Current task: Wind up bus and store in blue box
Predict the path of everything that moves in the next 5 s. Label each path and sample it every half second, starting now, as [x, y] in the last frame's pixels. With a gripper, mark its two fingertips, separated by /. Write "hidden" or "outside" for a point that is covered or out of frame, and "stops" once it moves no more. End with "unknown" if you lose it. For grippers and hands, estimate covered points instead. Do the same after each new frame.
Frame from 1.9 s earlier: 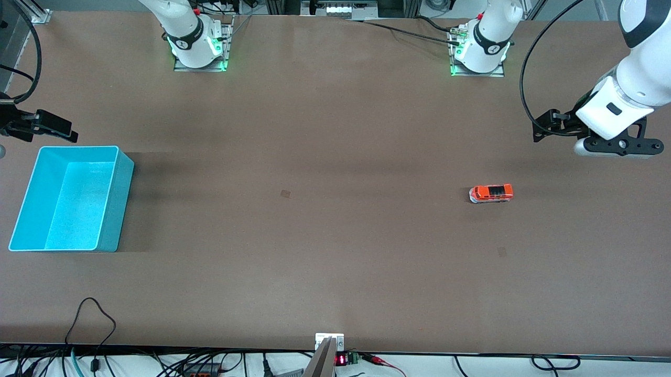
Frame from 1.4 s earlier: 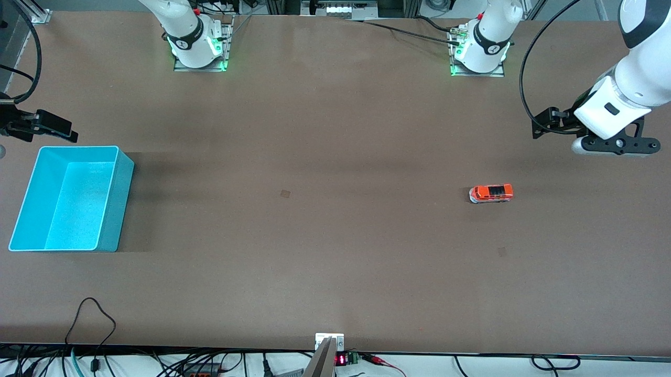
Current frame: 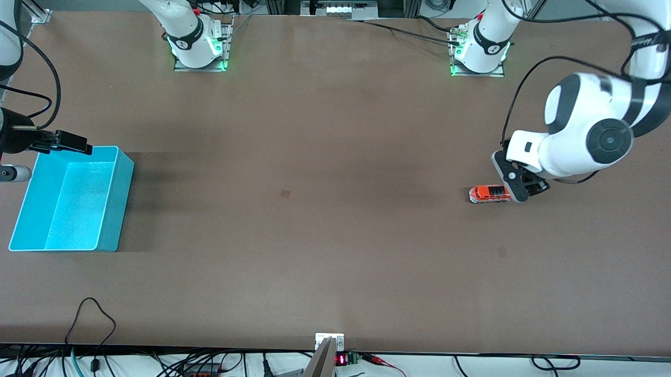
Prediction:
orange toy bus: [491, 194] [491, 194] [491, 194] [491, 194] [505, 194] [524, 195] [542, 196] [536, 195] [520, 195] [453, 193] [345, 189]
robot's left gripper: [503, 154]/[519, 182] [498, 177]/[504, 205] [492, 181]/[496, 206] [489, 185]/[491, 200] [492, 185]/[495, 199] [530, 186]/[531, 201] [545, 188]/[546, 202] [549, 188]/[551, 203] [555, 184]/[558, 211] [567, 165]/[573, 194] [575, 145]/[590, 173]

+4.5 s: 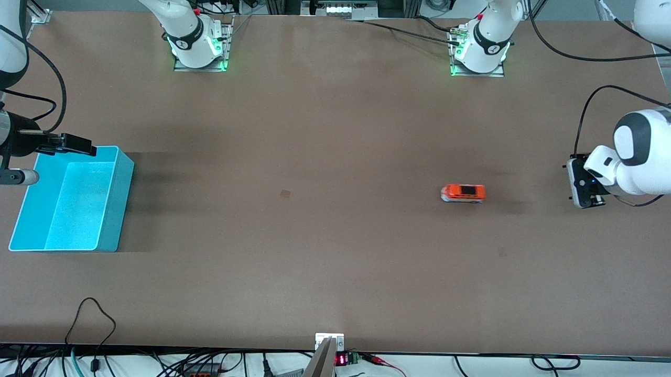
orange toy bus: [463, 194] [356, 189] [237, 186] [156, 183] stops
robot's left gripper: [566, 167]/[572, 196] [574, 147]/[588, 175] [585, 125]/[612, 147] [585, 108]/[624, 117] [579, 110]/[622, 117] [569, 135]/[613, 138] [554, 138]/[596, 141] [543, 138]/[585, 142] [519, 134]/[561, 138] stops
robot's right gripper: [57, 151]/[94, 152] [57, 151]/[94, 151] [57, 151]/[94, 151] [57, 150]/[94, 151] [65, 152]/[101, 152] [92, 168]/[126, 166] [114, 184]/[140, 167] [129, 199]/[143, 173] [143, 196]/[153, 170] [150, 197]/[159, 171] [152, 196]/[159, 176]

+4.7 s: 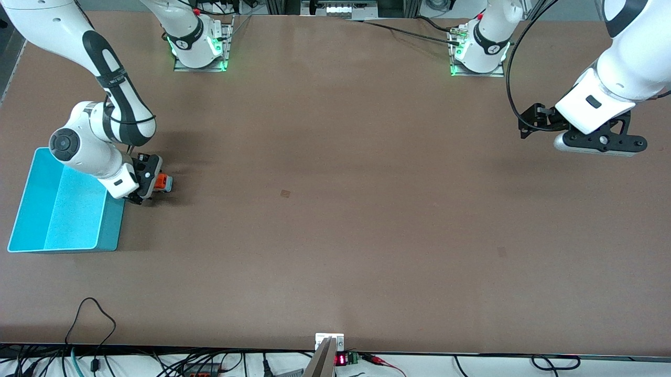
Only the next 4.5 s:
orange toy bus: [151, 183] [152, 186] [148, 189] [128, 190] [78, 184] [68, 185] [72, 188] [77, 191] stops
robot's right gripper: [150, 198]/[159, 172] [154, 194]/[159, 179] [154, 201]/[162, 187] [128, 199]/[143, 189] [67, 192]/[85, 188] [68, 196]/[84, 196] [71, 196]/[87, 197] [49, 195]/[79, 195] [8, 188]/[45, 187] [2, 154]/[41, 151]

